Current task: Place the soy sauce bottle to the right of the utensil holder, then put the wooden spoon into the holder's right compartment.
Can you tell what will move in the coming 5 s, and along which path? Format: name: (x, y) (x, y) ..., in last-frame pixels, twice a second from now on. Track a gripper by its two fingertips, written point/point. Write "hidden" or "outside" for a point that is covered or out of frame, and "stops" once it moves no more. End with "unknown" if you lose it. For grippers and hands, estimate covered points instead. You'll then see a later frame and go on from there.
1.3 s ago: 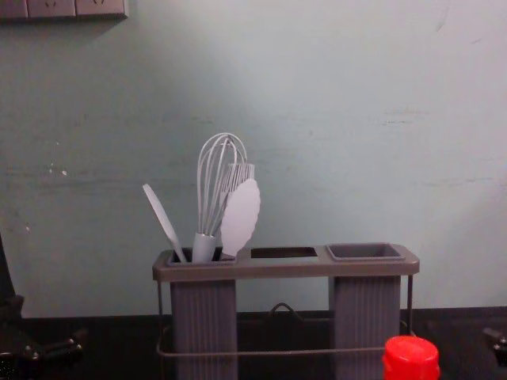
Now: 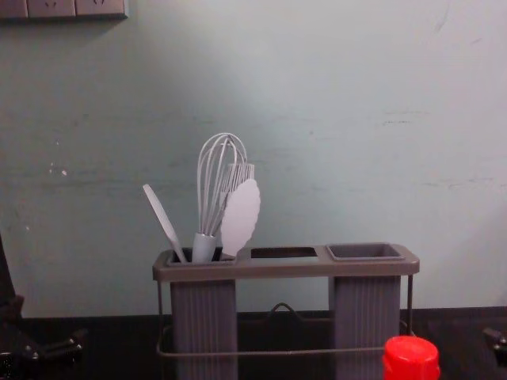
red-capped soy sauce bottle: (411, 367) (411, 367) (411, 367) (411, 367) (411, 367) (411, 367) (411, 367) (411, 367) (418, 365) (450, 355) (482, 344)
robot's right gripper: (491, 339)/outside (490, 339)/outside outside outside outside outside/(497, 341) outside/(443, 336) outside/(417, 340) outside/(399, 342) (374, 358)/(396, 338) (441, 308)/(461, 293)

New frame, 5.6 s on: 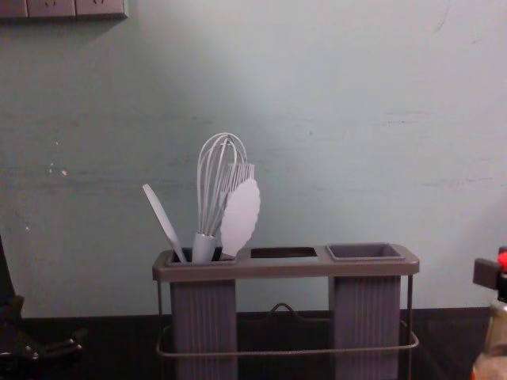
red-capped soy sauce bottle: (499, 336) (489, 326) (478, 323) (463, 318) (455, 321) stops
robot's right gripper: (481, 272)/(501, 261) (465, 261)/(485, 252) (454, 259)/(474, 251) (439, 252)/(458, 245) (430, 255)/(449, 248) (424, 251)/(462, 239) (437, 235)/(490, 216) (428, 265)/(488, 241) (381, 325)/(447, 296) outside/(402, 355) outside/(384, 374)

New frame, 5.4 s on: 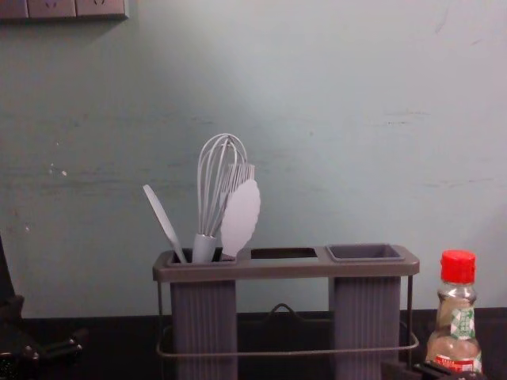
robot's right gripper: outside/(384, 373) outside outside outside outside outside outside outside outside outside (352, 370)/(412, 328)

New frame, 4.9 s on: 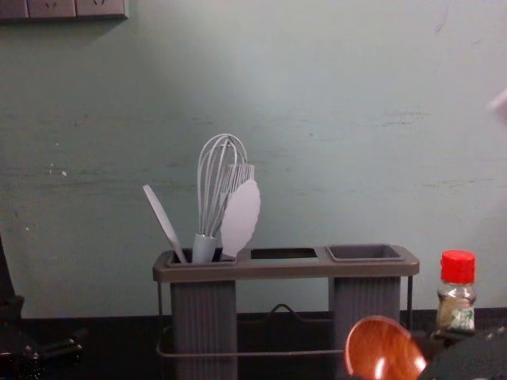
wooden spoon: (388, 359) (436, 307) (455, 294) (455, 294) (445, 271) (425, 232) (396, 179) (375, 151) (359, 140) (349, 144) (352, 179)
robot's right gripper: outside/(405, 349) (381, 302)/(443, 266) (401, 281)/(465, 245) (401, 281)/(465, 245) (395, 254)/(459, 222) (361, 173)/(421, 146) (336, 114)/(392, 91) (321, 78)/(375, 58) (311, 61)/(364, 43) (308, 83)/(359, 67) (310, 118)/(361, 102)

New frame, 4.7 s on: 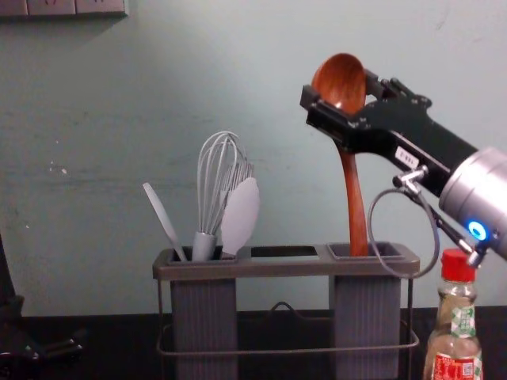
wooden spoon: (349, 156) (354, 195) (355, 215) (358, 224) (357, 224) (366, 234) (377, 247) (383, 255) stops
robot's right gripper: (307, 94)/(358, 78) (314, 133)/(365, 117) (317, 158)/(368, 141) (321, 167)/(371, 150) (322, 165)/(374, 148) (321, 166)/(373, 148) (322, 161)/(386, 140) (357, 118)/(423, 98) (437, 96)/(505, 76) (484, 150)/outside (490, 224)/outside

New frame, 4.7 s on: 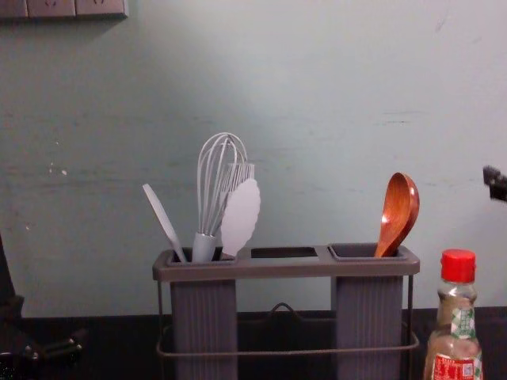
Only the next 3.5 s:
robot's right gripper: (488, 176)/outside (487, 247)/outside (480, 283)/outside (480, 293)/outside stops

